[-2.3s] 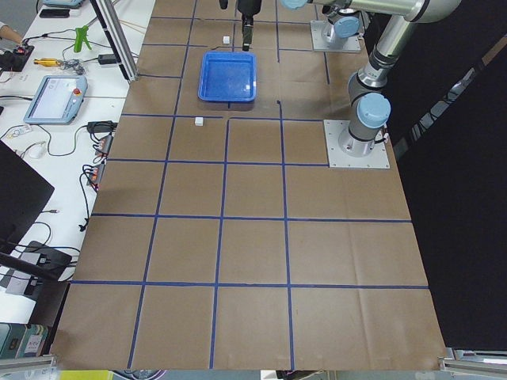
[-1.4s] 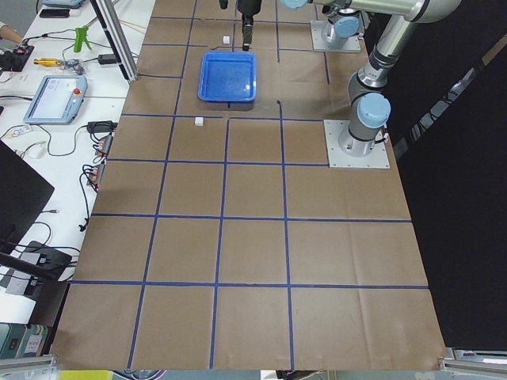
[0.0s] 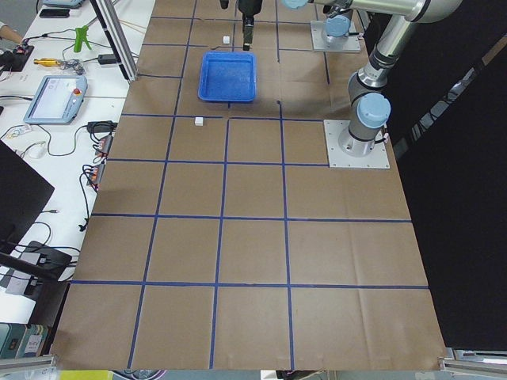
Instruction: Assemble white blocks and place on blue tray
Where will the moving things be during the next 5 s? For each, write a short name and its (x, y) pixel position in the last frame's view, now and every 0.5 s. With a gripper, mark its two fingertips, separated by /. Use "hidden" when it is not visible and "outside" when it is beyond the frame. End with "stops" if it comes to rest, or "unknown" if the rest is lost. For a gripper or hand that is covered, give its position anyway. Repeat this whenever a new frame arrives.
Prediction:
white block: (226, 40) (226, 40) (226, 40) (226, 40) (226, 40) hidden hidden hidden (223, 21) (227, 16) (230, 16)
robot's left gripper: (246, 51)/(245, 35) (247, 50)/(247, 34) (248, 50)/(247, 35) (247, 51)/(247, 36) (247, 52)/(247, 36) (246, 57)/(246, 41) (228, 85)/(232, 69) (208, 108)/(212, 92) (199, 119)/(205, 105) (198, 125)/(203, 111) (198, 124)/(201, 117)
robot's right gripper: outside (238, 2)/(221, 3) (236, 25)/(220, 24) (236, 37)/(220, 35) (236, 38)/(220, 37) (236, 39)/(221, 38) (232, 41)/(224, 40) (230, 41)/(224, 40) (227, 28)/(221, 27) (234, 17)/(228, 16) (237, 18)/(231, 17)

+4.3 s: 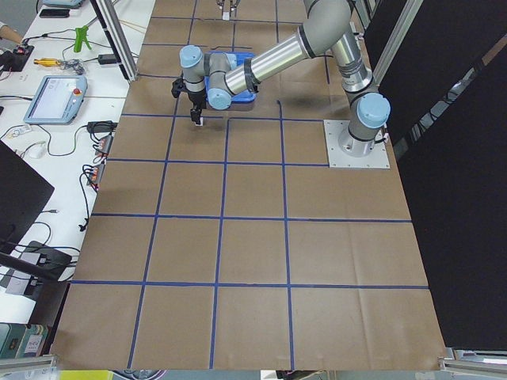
white block: (199, 121) (199, 117) (199, 114) (207, 100) (223, 76) (230, 72) (233, 76) stops
robot's left gripper: (199, 123)/(204, 109) (197, 126)/(202, 113) (198, 121)/(201, 116) (199, 100)/(205, 97) (218, 74)/(225, 74) (231, 71)/(238, 72) (231, 77)/(237, 78) (226, 76)/(240, 79) (224, 65)/(243, 67) (236, 49)/(257, 47) (240, 48)/(258, 40)
robot's right gripper: (231, 19)/(224, 18) (237, 18)/(230, 17) (237, 18)/(231, 17) (237, 18)/(231, 17) (236, 18)/(230, 17) (237, 18)/(230, 17) (237, 19)/(230, 18) (237, 19)/(230, 18) (237, 19)/(230, 18) (241, 24)/(234, 23) (240, 30)/(234, 29)

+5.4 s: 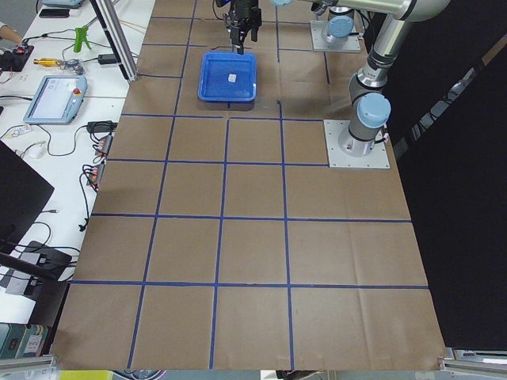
white block: hidden (231, 63) (232, 67) (232, 70) (233, 71) stops
robot's right gripper: (239, 41)/(232, 40) (236, 60)/(229, 59) (236, 69)/(230, 68) (237, 74)/(231, 72) stops

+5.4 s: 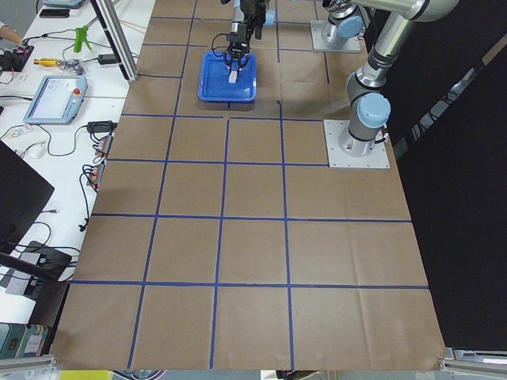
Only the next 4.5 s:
robot's left gripper: (247, 53)/(258, 40) (247, 53)/(258, 40) (247, 53)/(258, 40) (248, 53)/(258, 40) (248, 51)/(251, 36) stops
robot's right gripper: (238, 77)/(231, 76) (239, 77)/(229, 75) (237, 72)/(221, 69) (233, 62)/(217, 59) (238, 43)/(225, 39) (241, 23)/(236, 16) outside outside stops

